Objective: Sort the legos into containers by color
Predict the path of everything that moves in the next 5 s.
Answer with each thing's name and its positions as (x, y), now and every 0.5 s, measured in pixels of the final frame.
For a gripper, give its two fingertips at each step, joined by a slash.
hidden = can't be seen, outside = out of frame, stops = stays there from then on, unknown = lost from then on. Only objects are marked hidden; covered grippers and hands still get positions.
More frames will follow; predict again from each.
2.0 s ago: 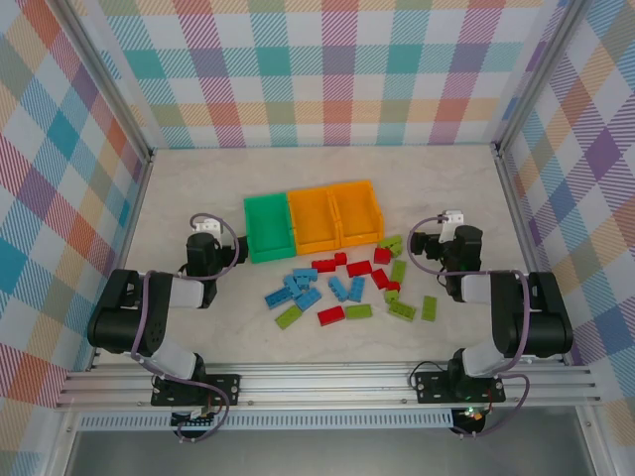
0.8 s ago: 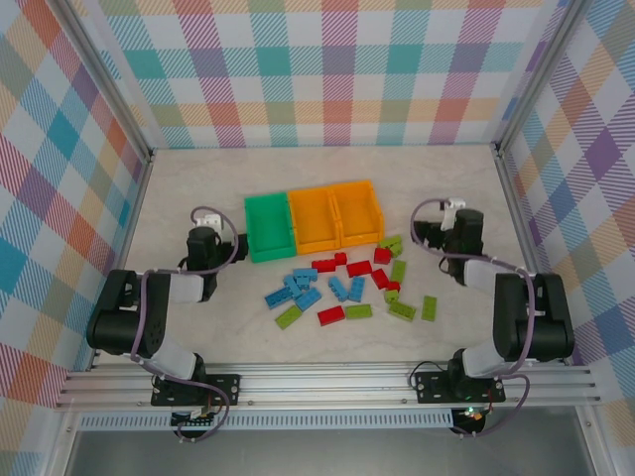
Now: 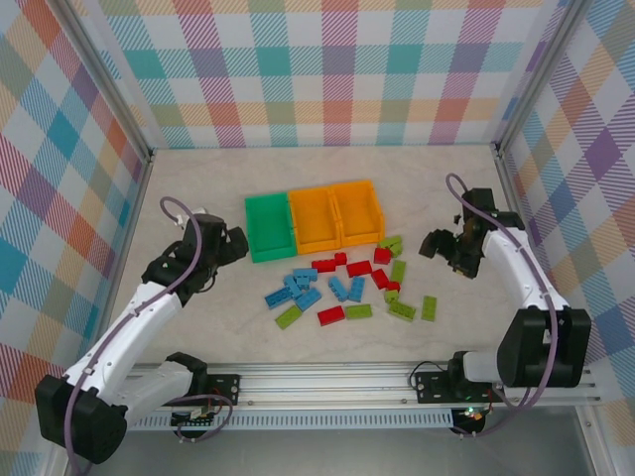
long green lego brick: (429, 308) (429, 308) (429, 308) (430, 308) (431, 286) (378, 224) (360, 214) (351, 224) stops
robot's left gripper: (199, 251)/(235, 238) (205, 266)/(240, 252) (213, 265)/(248, 255) (214, 262)/(250, 254) (212, 263)/(247, 254) (211, 276)/(245, 263) (210, 289)/(243, 273) (223, 299)/(256, 284) (243, 299)/(274, 301) (258, 285)/(281, 303) (264, 292)/(281, 310)
robot's right gripper: (426, 255)/(453, 268) (422, 295)/(446, 307) (420, 308)/(444, 319) (419, 310)/(435, 318) (423, 289)/(432, 293) (364, 215)/(373, 218) (353, 216)/(364, 219) (349, 218)/(366, 223) (349, 218)/(370, 224) (353, 223)/(375, 229) (354, 226)/(376, 231)

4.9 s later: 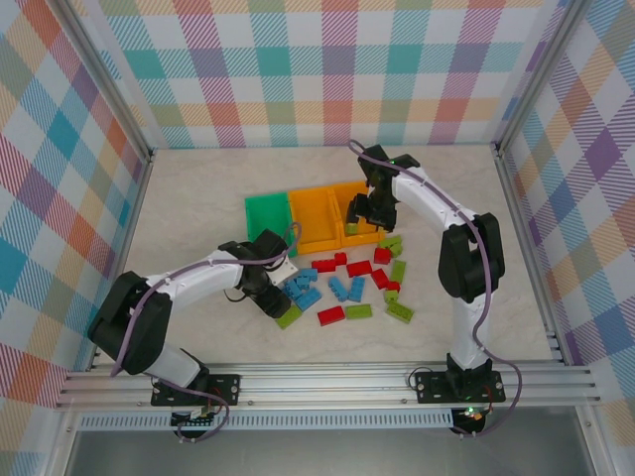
long blue lego brick: (278, 297) (275, 291) (273, 287) hidden hidden (283, 235) stops
long green lego brick: (390, 241) (390, 241) (390, 241) (390, 241) (390, 241) (390, 241) (391, 242) (389, 237) (381, 221) (374, 205) (367, 211)
robot's left gripper: (264, 292)/(281, 310) (269, 299)/(279, 309) (264, 277)/(272, 284) (257, 233)/(268, 235) (265, 230)/(276, 229) (263, 228)/(283, 226) (260, 226)/(281, 223) (257, 230)/(279, 227) (252, 233)/(274, 230) (251, 245)/(275, 242) (267, 265)/(292, 265)
robot's right gripper: (354, 224)/(376, 229) (355, 226)/(377, 231) (357, 228)/(380, 233) (368, 239)/(392, 243) (379, 242)/(408, 244) (376, 242)/(404, 238) (378, 247)/(402, 241) (381, 243)/(400, 238) (386, 236)/(405, 233) (365, 201)/(384, 202) (358, 208)/(377, 211)

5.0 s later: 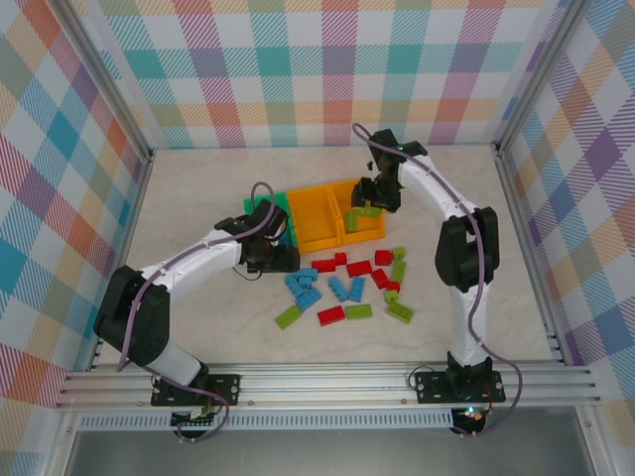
robot's left gripper: (268, 267)/(293, 266) (278, 277)/(302, 282) (282, 278)/(304, 288) (283, 281)/(302, 294) (284, 279)/(302, 294) (283, 274)/(301, 292) (287, 272)/(305, 291) (288, 273)/(303, 288) (283, 268)/(299, 283) (264, 235)/(284, 246) (261, 223)/(283, 229)
robot's right gripper: (358, 207)/(377, 210) (353, 208)/(376, 212) (351, 206)/(375, 211) (354, 213)/(378, 217) (355, 213)/(379, 218) (356, 214)/(381, 219) (357, 213)/(382, 218) (359, 211)/(383, 216) (359, 213)/(384, 217) (360, 215)/(384, 220) (365, 222)/(390, 227)

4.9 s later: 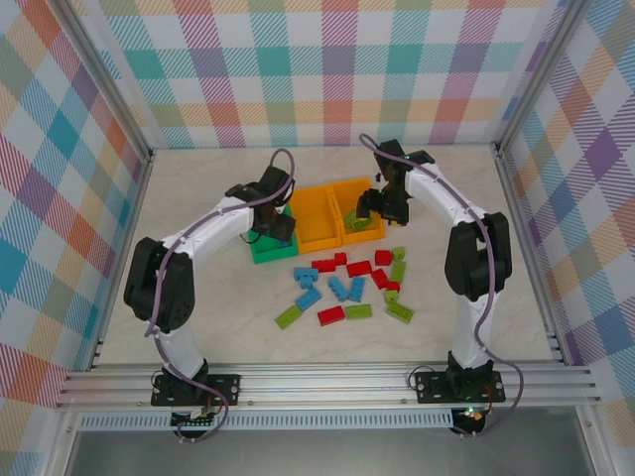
small green lego brick: (391, 296) (391, 296) (391, 296) (391, 296) (391, 296) (391, 289) (378, 251) (361, 220) (348, 207) (342, 201) (342, 201)
robot's left gripper: (261, 223)/(283, 231) (252, 222)/(278, 227) (246, 215)/(282, 214) (247, 219)/(282, 218) (244, 221)/(280, 219) (244, 222)/(280, 220) (244, 224)/(280, 223) (242, 246)/(278, 244) (257, 277)/(292, 279) (287, 292)/(311, 308) (299, 293)/(316, 306)
robot's right gripper: (364, 219)/(388, 223) (375, 239)/(400, 243) (383, 271)/(407, 273) (382, 292)/(403, 293) (381, 296)/(400, 297) (386, 296)/(397, 297) (370, 246)/(381, 247) (353, 208)/(364, 210) (349, 203)/(368, 208) (352, 202)/(372, 208) (354, 204)/(375, 209)

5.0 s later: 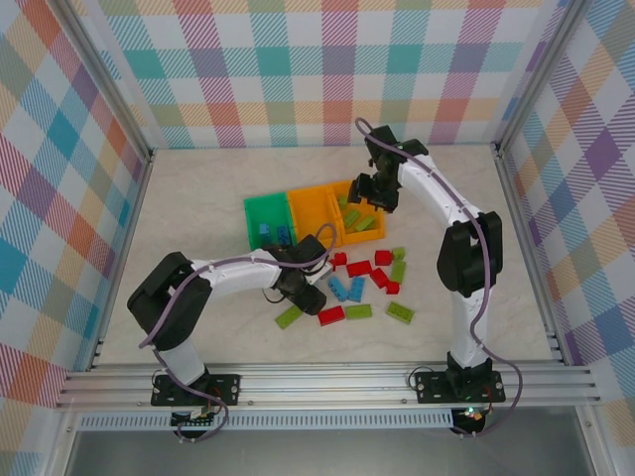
long green lego brick: (400, 311) (400, 311) (400, 311) (400, 311) (400, 311) (400, 311) (399, 312) (396, 309) (389, 294) (383, 279) (371, 238)
robot's left gripper: (299, 293)/(316, 307) (304, 295)/(313, 302) (301, 256)/(311, 262) (273, 219)/(284, 220) (266, 222)/(281, 222) (264, 221)/(290, 217) (258, 221)/(285, 216) (256, 229)/(283, 224) (253, 231)/(281, 226) (250, 237)/(278, 232) (244, 264)/(273, 261)
robot's right gripper: (354, 204)/(375, 209) (364, 210)/(385, 216) (381, 226)/(403, 231) (391, 260)/(415, 266) (392, 286)/(418, 295) (386, 300)/(414, 307) (384, 309)/(412, 312) (383, 314)/(409, 315) (391, 315)/(403, 315) (379, 280)/(390, 280) (355, 209)/(364, 211)

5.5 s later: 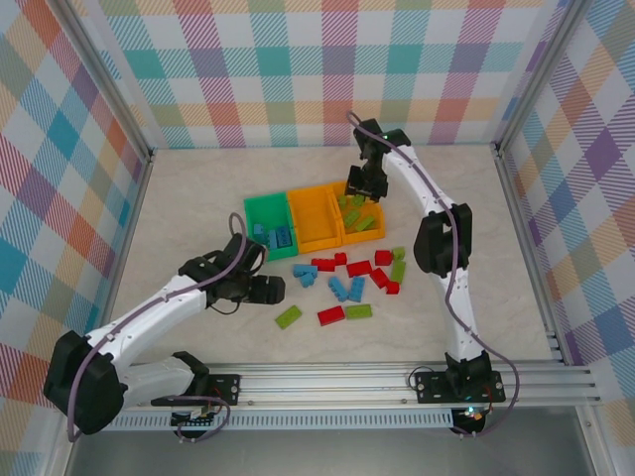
robot's left gripper: (250, 290)/(278, 292) (265, 305)/(289, 316) (275, 310)/(296, 324) (280, 311)/(297, 323) (282, 311)/(293, 318) (306, 249)/(318, 254) (278, 286)/(299, 301) (278, 302)/(299, 318) (284, 306)/(300, 318) (290, 308)/(298, 314) (320, 250)/(328, 254)
robot's right gripper: (351, 197)/(363, 200) (348, 201)/(366, 205) (369, 199)/(388, 204) (371, 202)/(391, 207) (378, 203)/(397, 209) (379, 213)/(398, 218) (384, 218)/(405, 224) (385, 220)/(407, 226) (388, 219)/(409, 226) (393, 219)/(414, 226) (393, 222)/(414, 230)

